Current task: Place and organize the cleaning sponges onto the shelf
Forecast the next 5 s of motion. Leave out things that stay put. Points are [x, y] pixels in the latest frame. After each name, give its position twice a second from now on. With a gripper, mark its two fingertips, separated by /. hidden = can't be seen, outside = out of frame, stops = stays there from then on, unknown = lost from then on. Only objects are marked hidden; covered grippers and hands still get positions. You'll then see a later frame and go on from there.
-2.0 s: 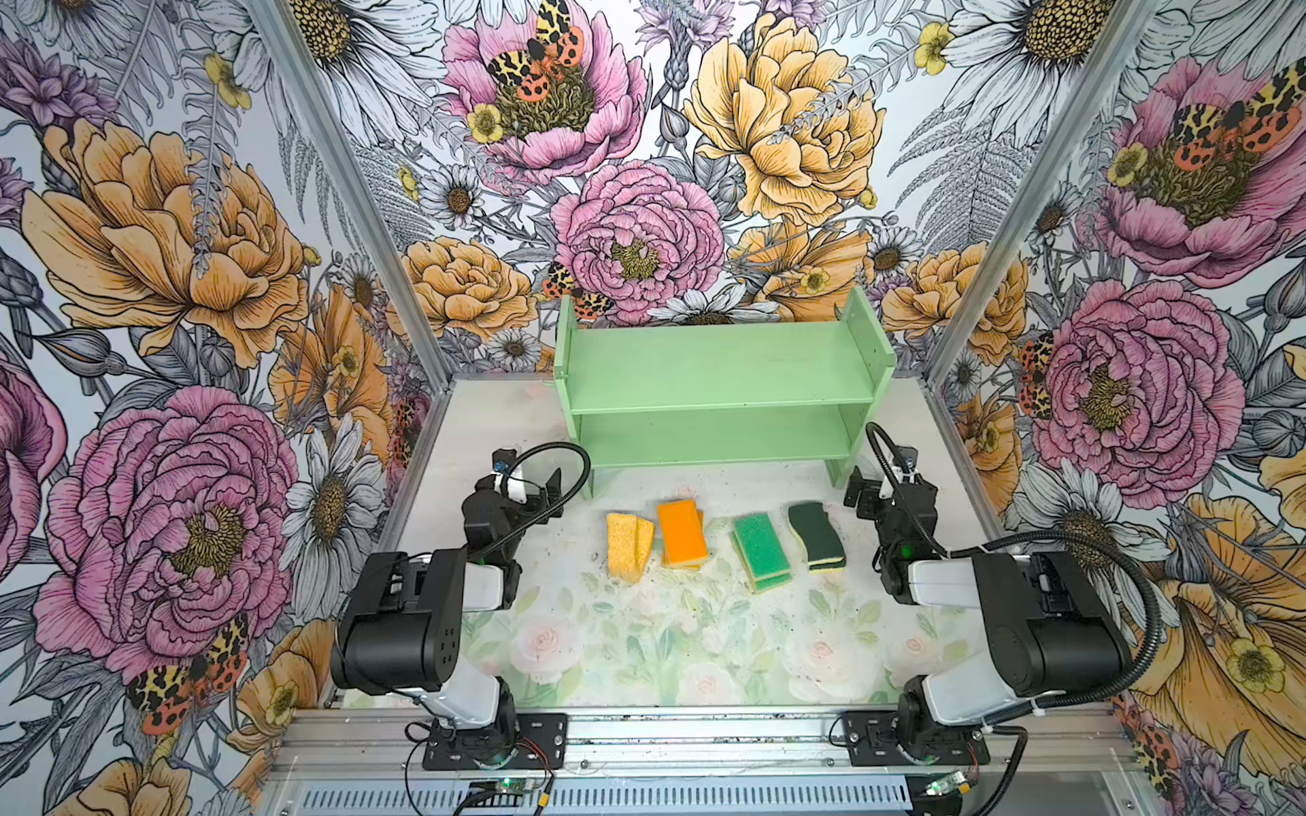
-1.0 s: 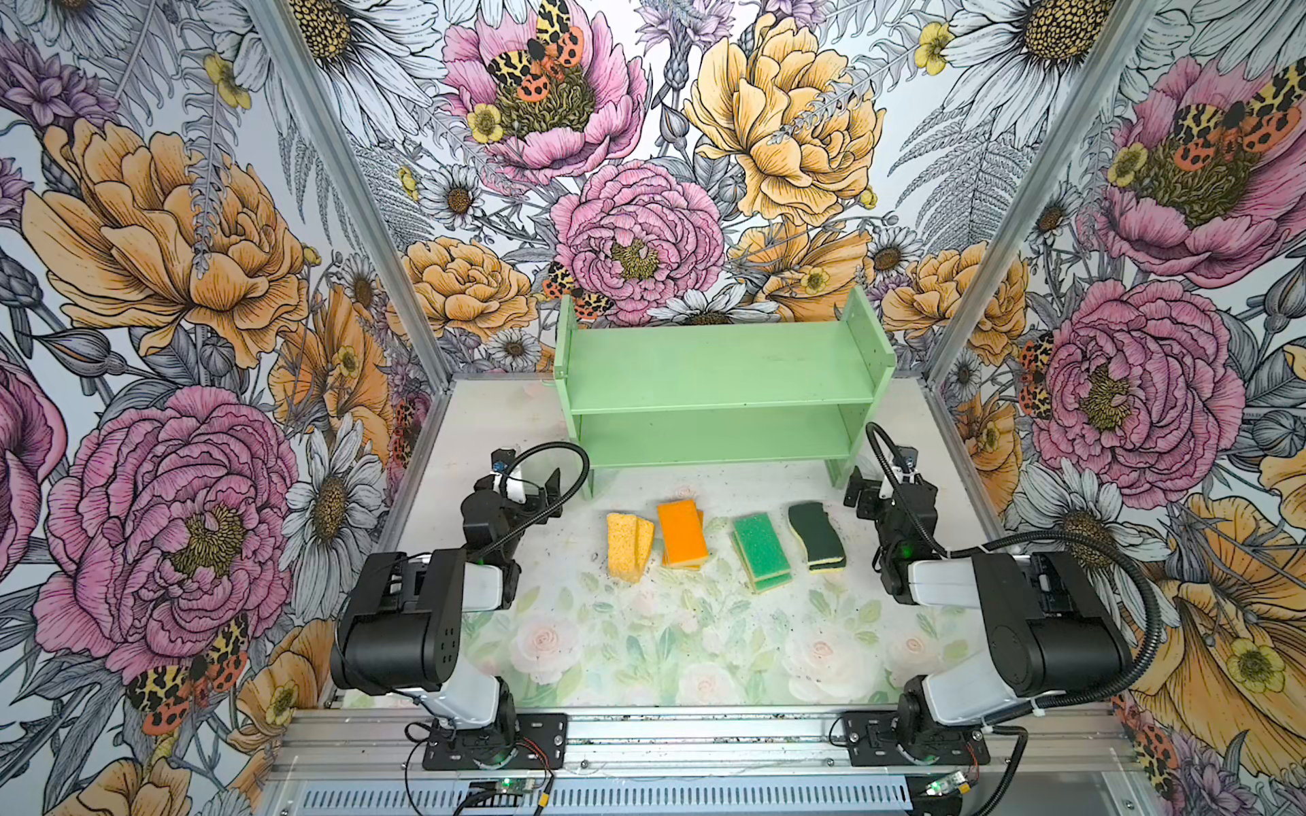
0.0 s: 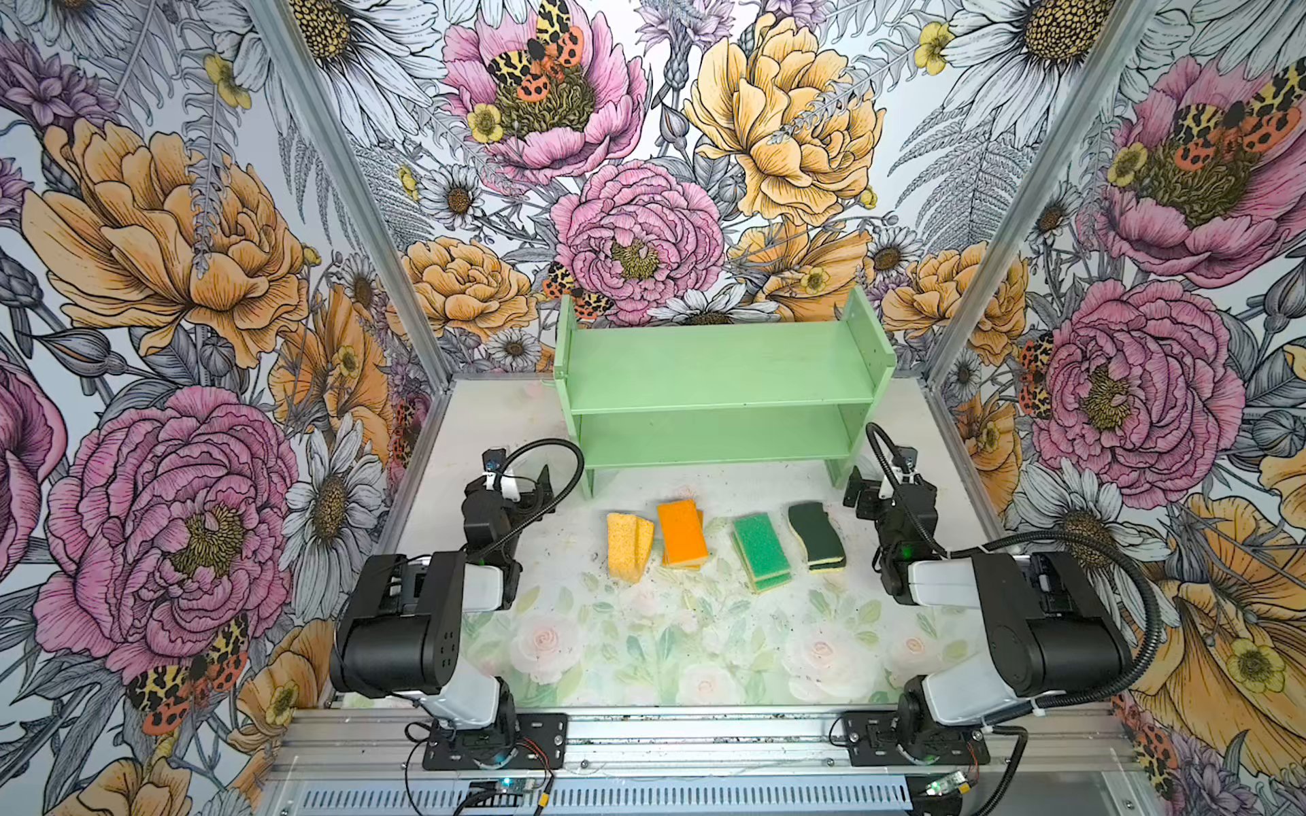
robot's left gripper: [497, 471]/[548, 469] [469, 463]/[524, 452] [518, 499]/[566, 488] [529, 536]/[571, 515] [541, 547]/[580, 523] [553, 546]/[591, 523] stops
robot's right gripper: [856, 469]/[909, 476] [850, 449]/[903, 453] [799, 511]/[844, 514] [786, 533]/[834, 536] [769, 538]/[815, 536] [782, 531]/[833, 529] [798, 552]/[851, 549] [805, 554]/[858, 553] [800, 556]/[851, 557] stops

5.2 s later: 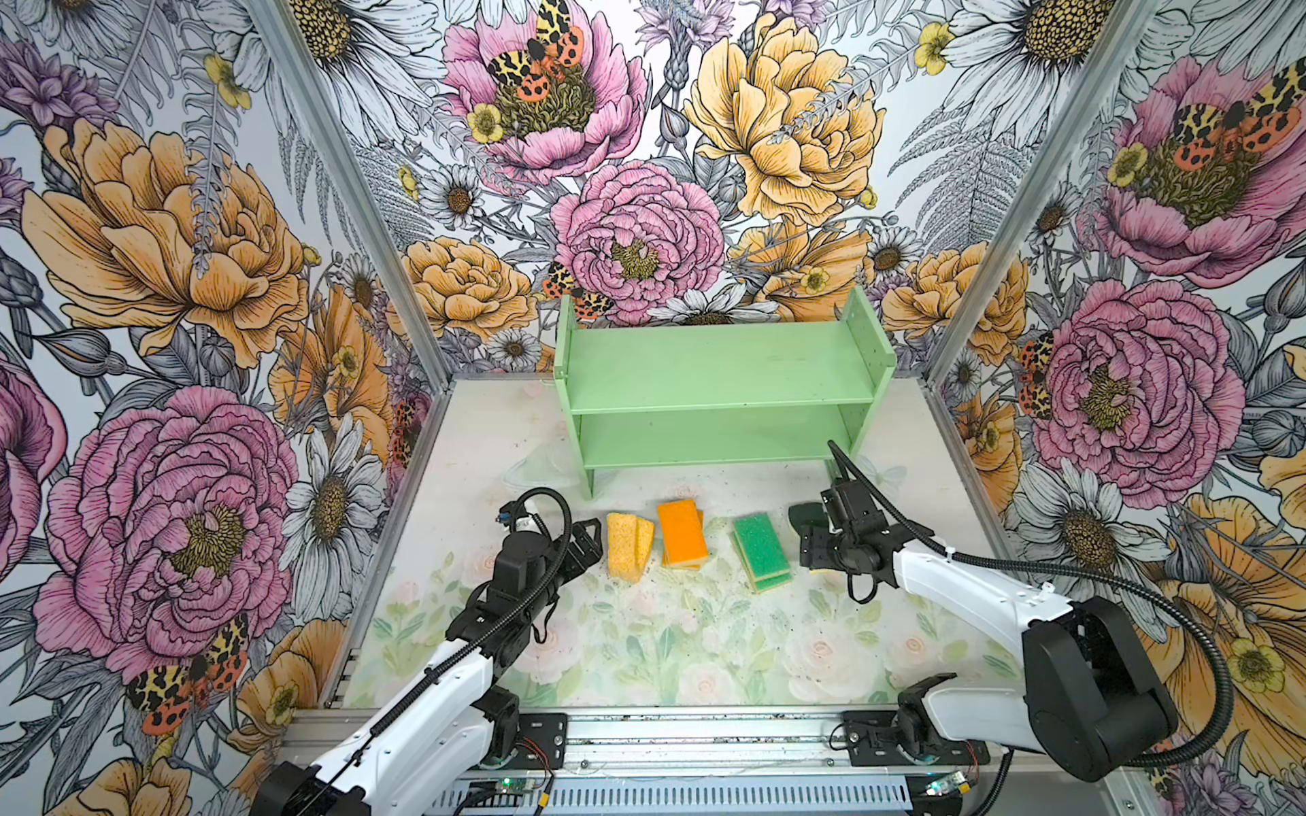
dark green wavy sponge: [816, 532] [816, 532] [816, 532] [817, 526] [820, 515] [827, 500] [824, 475] [814, 444] [805, 429] stops
robot's left gripper: [560, 547]/[598, 523] [562, 550]/[600, 526] [562, 550]/[600, 527] [563, 550]/[601, 527] [563, 551]/[601, 527] [563, 550]/[601, 528] [561, 546]/[598, 524] [570, 549]/[606, 530] [584, 549]/[618, 535] stops
robot's right gripper: [802, 547]/[845, 552] [802, 545]/[841, 550] [805, 547]/[837, 550] [808, 544]/[836, 547] [810, 534]/[837, 538] [817, 520]/[843, 524] [814, 494]/[841, 499] [802, 468]/[828, 474] [790, 447]/[815, 453] [791, 441]/[816, 447] [790, 435]/[815, 442]

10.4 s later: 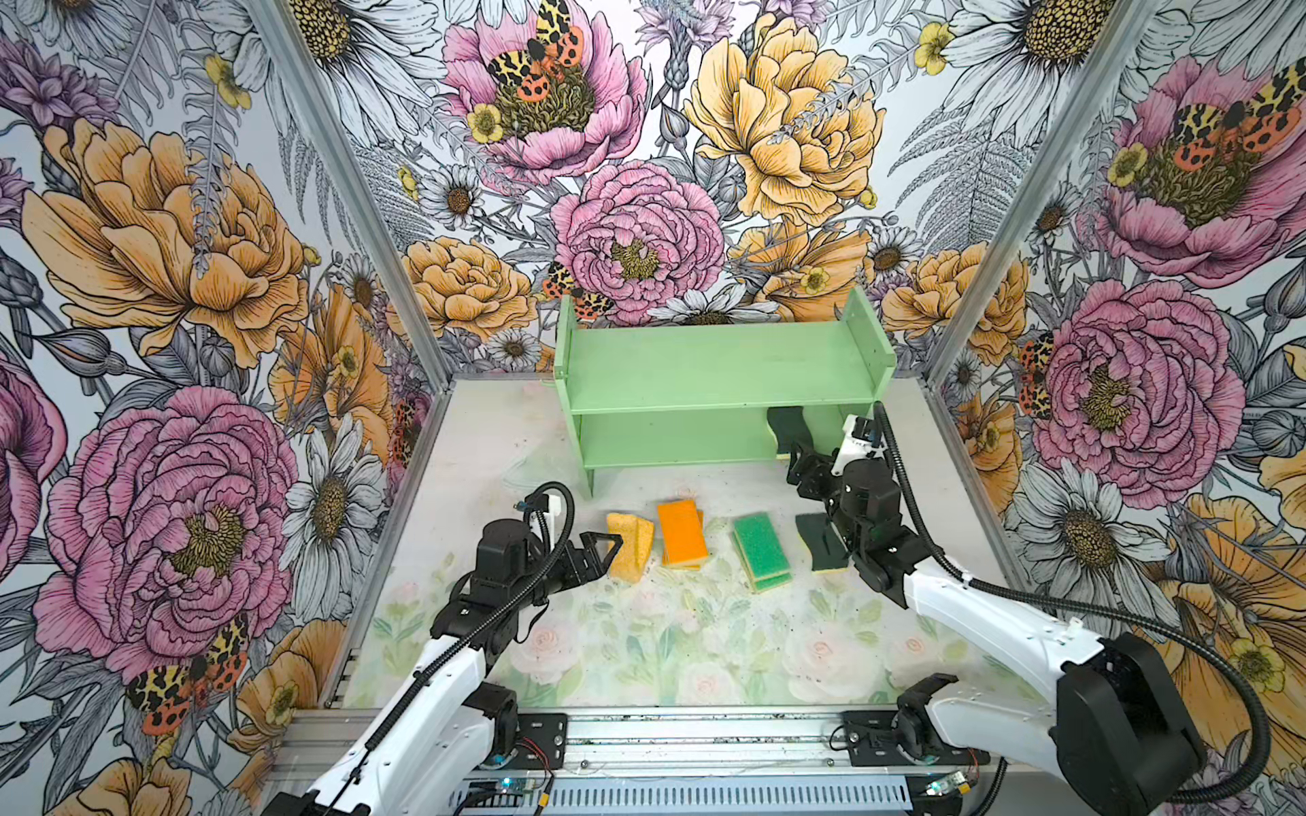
robot's right gripper: [793, 443]/[832, 452] [768, 457]/[801, 460] [763, 462]/[794, 466] [761, 460]/[791, 464] [763, 454]/[793, 459] [765, 452]/[794, 457] [763, 453]/[792, 459] [767, 450]/[795, 456] [765, 448]/[792, 455] [763, 458]/[793, 464] [797, 488]/[838, 500]

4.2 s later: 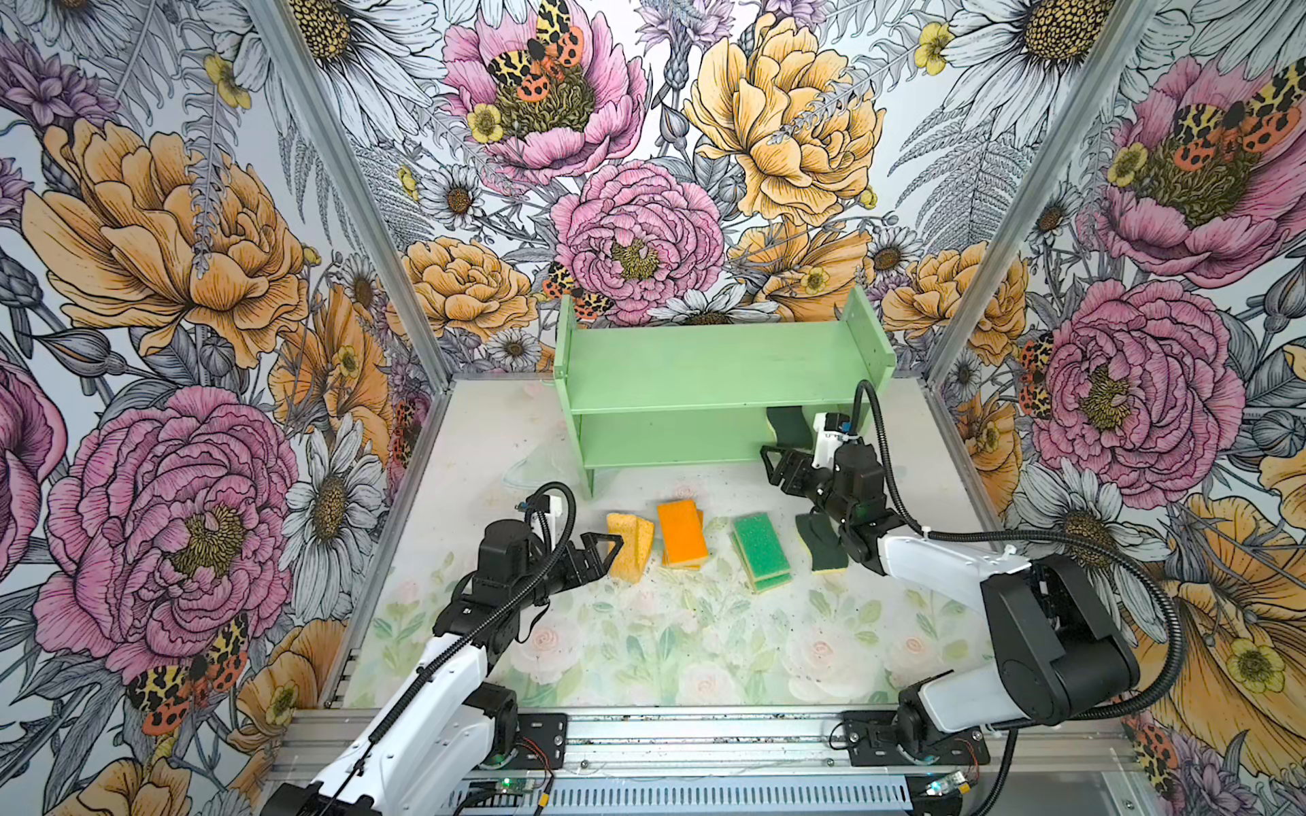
dark green wavy sponge: [822, 541] [822, 541] [822, 541] [822, 541] [822, 541] [820, 541] [818, 541] [814, 540] [802, 539] [792, 539] [791, 537]
robot's right gripper: [764, 448]/[791, 455] [774, 465]/[807, 470] [803, 504]/[848, 523] [803, 538]/[850, 559] [808, 552]/[855, 568] [799, 560]/[846, 567] [800, 559]/[842, 562] [799, 552]/[836, 556] [786, 554]/[822, 558] [775, 554]/[809, 559] [783, 556]/[807, 561]

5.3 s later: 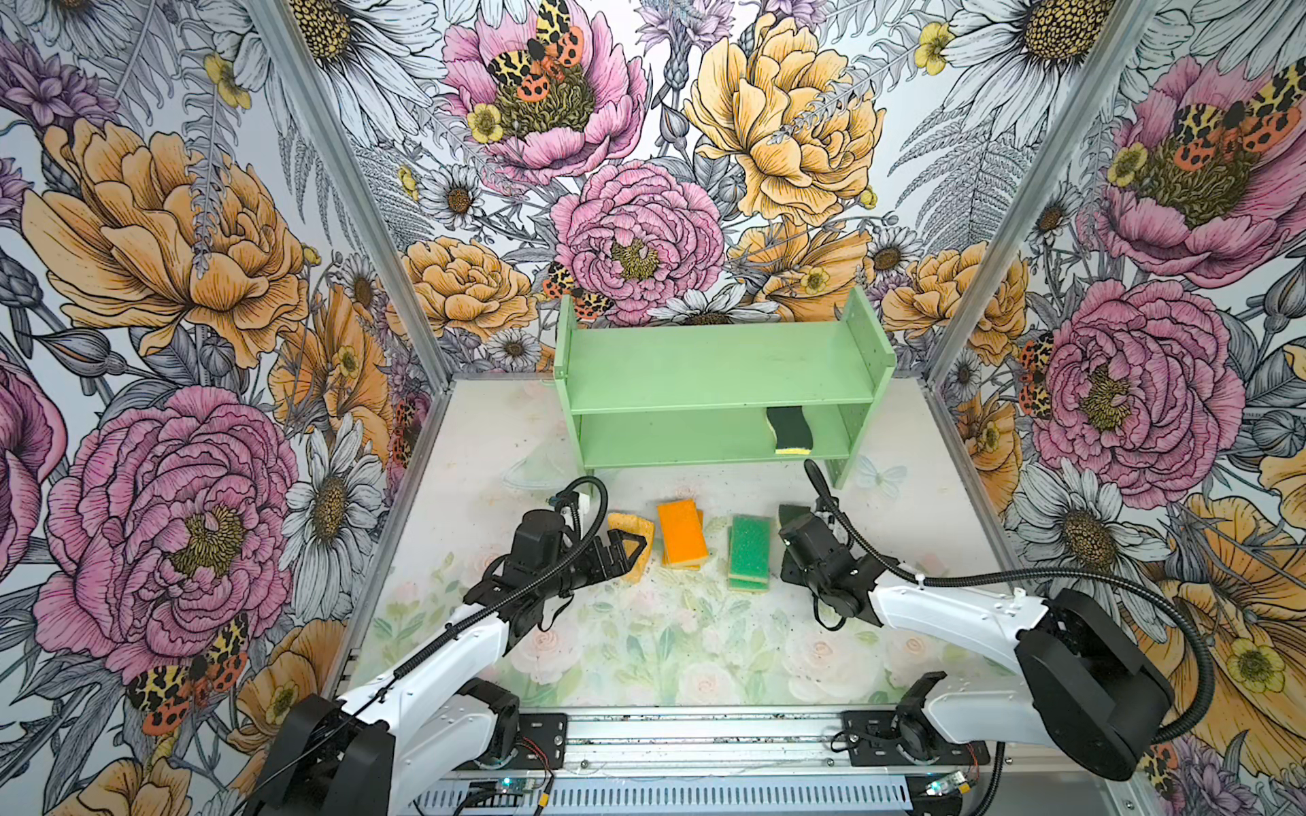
dark green wavy sponge: [796, 534] [795, 504] [779, 468] [757, 444] [755, 434] stops
robot's right gripper: [788, 553]/[812, 559] [791, 531]/[814, 537] [772, 492]/[794, 496] [747, 466]/[770, 469] [745, 458]/[767, 461] [743, 452]/[765, 456] stops

